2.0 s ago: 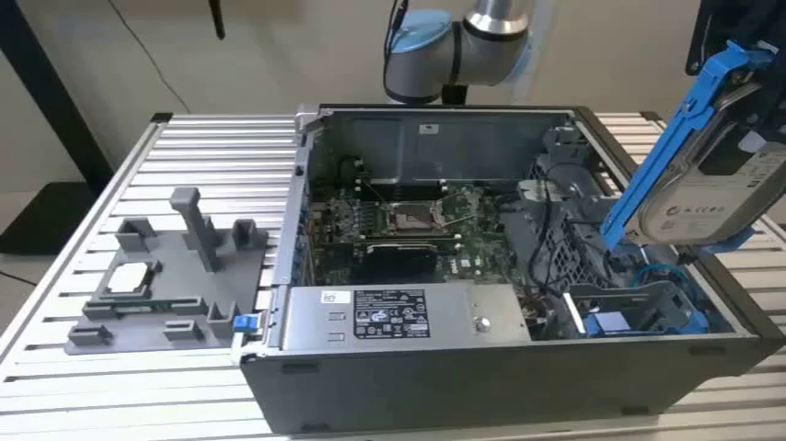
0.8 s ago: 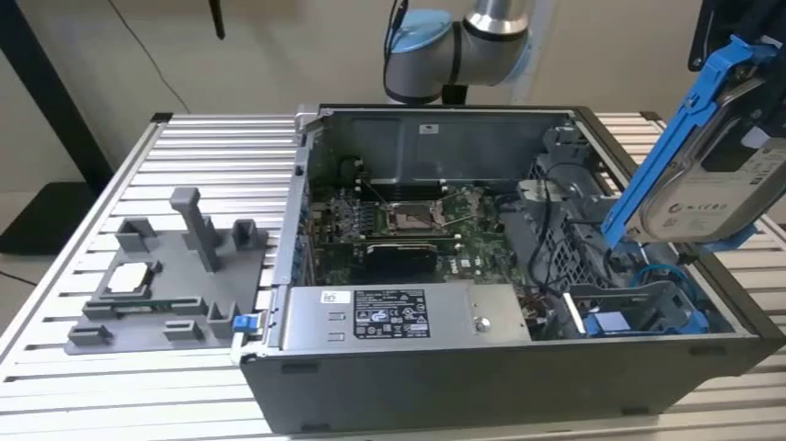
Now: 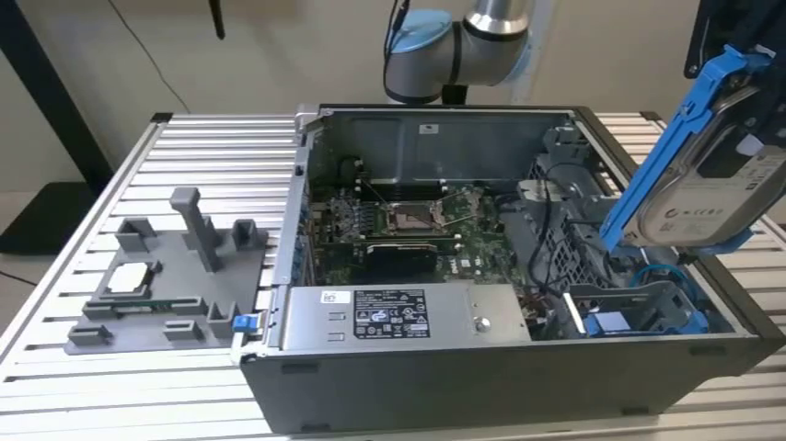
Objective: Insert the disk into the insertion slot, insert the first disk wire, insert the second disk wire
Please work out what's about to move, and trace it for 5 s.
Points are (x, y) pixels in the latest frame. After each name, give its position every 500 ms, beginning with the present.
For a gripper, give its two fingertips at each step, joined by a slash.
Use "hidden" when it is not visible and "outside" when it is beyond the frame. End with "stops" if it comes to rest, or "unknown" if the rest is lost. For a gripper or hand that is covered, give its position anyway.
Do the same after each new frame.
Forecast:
hard disk in blue caddy: (725, 162) (718, 172) (713, 182) (712, 186) (710, 189) (705, 195) (701, 201) (696, 207) (691, 213) (687, 219) (683, 225)
gripper: (698, 163)/(698, 163) (693, 173)/(693, 173) (690, 182)/(690, 182) (688, 185)/(688, 185) (688, 186)/(688, 186) (685, 190)/(685, 190) (680, 197)/(680, 197) (674, 205)/(674, 205) (669, 212)/(669, 212) (665, 218)/(665, 218) (661, 225)/(661, 225)

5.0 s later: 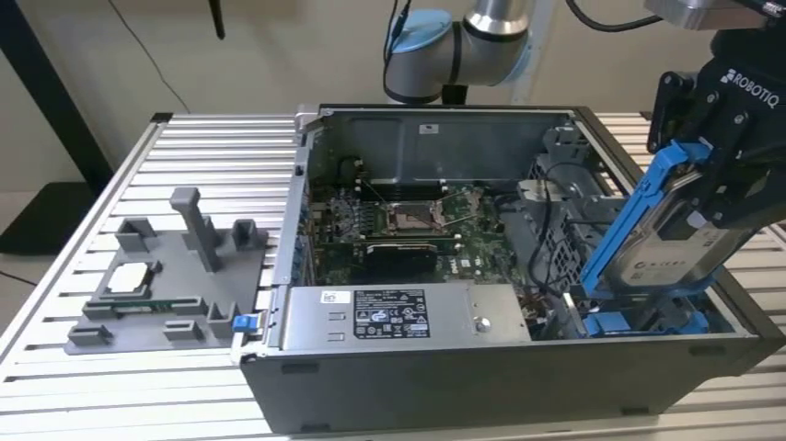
hard disk in blue caddy: (683, 225) (681, 228) (679, 232) (677, 235) (675, 237) stops
gripper: (661, 225)/(661, 225) (658, 230)/(658, 230) (657, 232)/(657, 232) (656, 233)/(656, 233) (655, 235)/(655, 235) stops

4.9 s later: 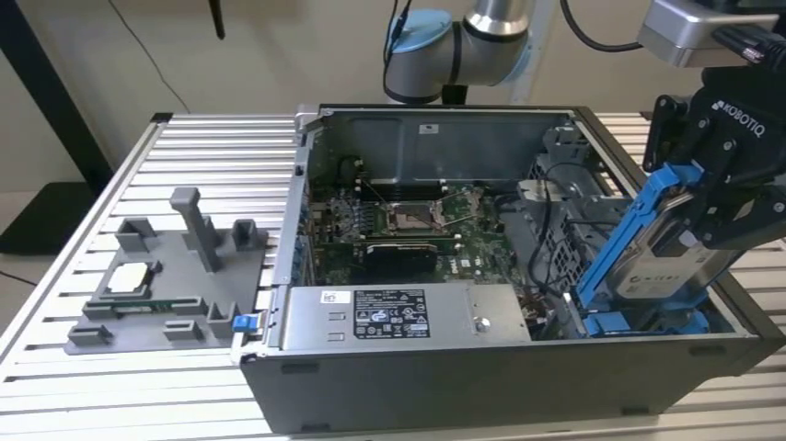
hard disk in blue caddy: (675, 243) (675, 244) (673, 246) (670, 252) (666, 257) (662, 263) (657, 268) (653, 273) (651, 277) (638, 293) (618, 318)
gripper: (657, 240)/(657, 240) (656, 241)/(656, 241) (654, 243)/(654, 243) (650, 246)/(650, 246) (646, 252)/(646, 252) (641, 258)/(641, 258) (637, 263)/(637, 263) (633, 269)/(633, 269) (633, 269)/(633, 269) (617, 225)/(668, 302) (619, 221)/(671, 297)

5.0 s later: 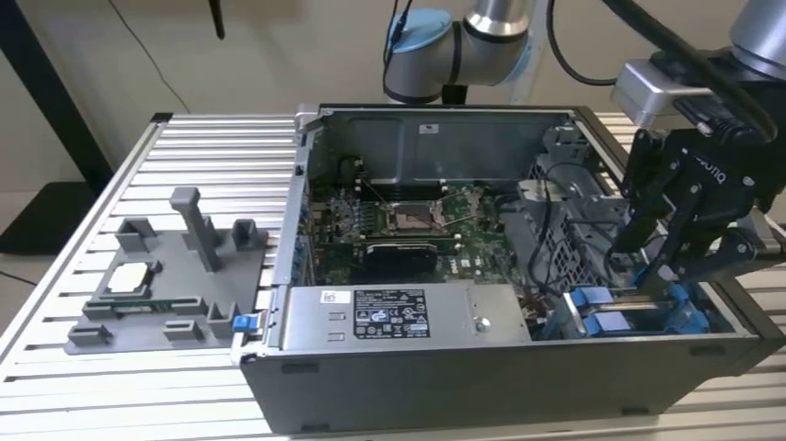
gripper: (619, 221)/(671, 297) (627, 207)/(683, 284) (627, 205)/(681, 281) (631, 204)/(685, 278) (627, 198)/(678, 270) (633, 187)/(687, 258) (626, 185)/(676, 256) (618, 185)/(667, 257) stops

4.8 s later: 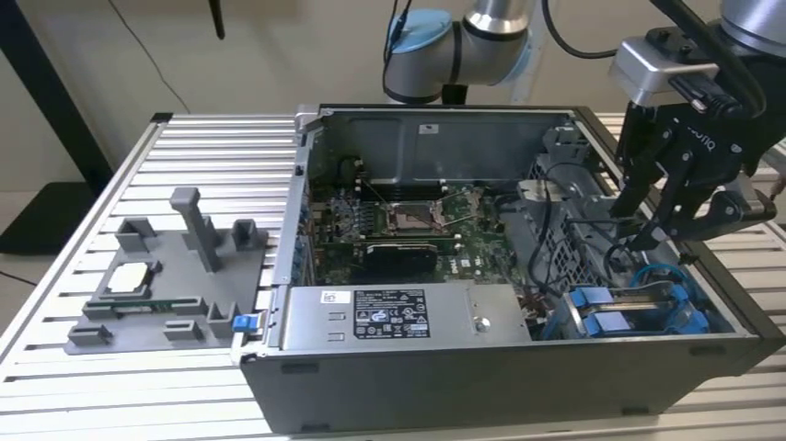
gripper: (613, 187)/(663, 257) (613, 187)/(664, 257) (613, 187)/(664, 257) (630, 228)/(630, 228) (630, 228)/(630, 228) (630, 228)/(630, 228) (632, 230)/(632, 230) (643, 238)/(643, 238) (661, 240)/(661, 240) (668, 245)/(668, 245) (671, 252)/(671, 252)

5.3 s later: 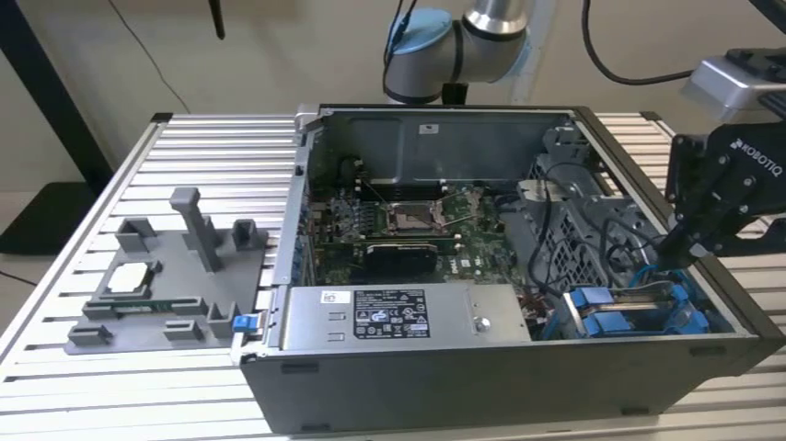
gripper: (671, 256)/(671, 256) (669, 260)/(669, 260) (668, 264)/(668, 264) (665, 268)/(665, 268) (663, 271)/(663, 271) (661, 274)/(661, 274) (660, 276)/(660, 276) (659, 277)/(659, 277) stops

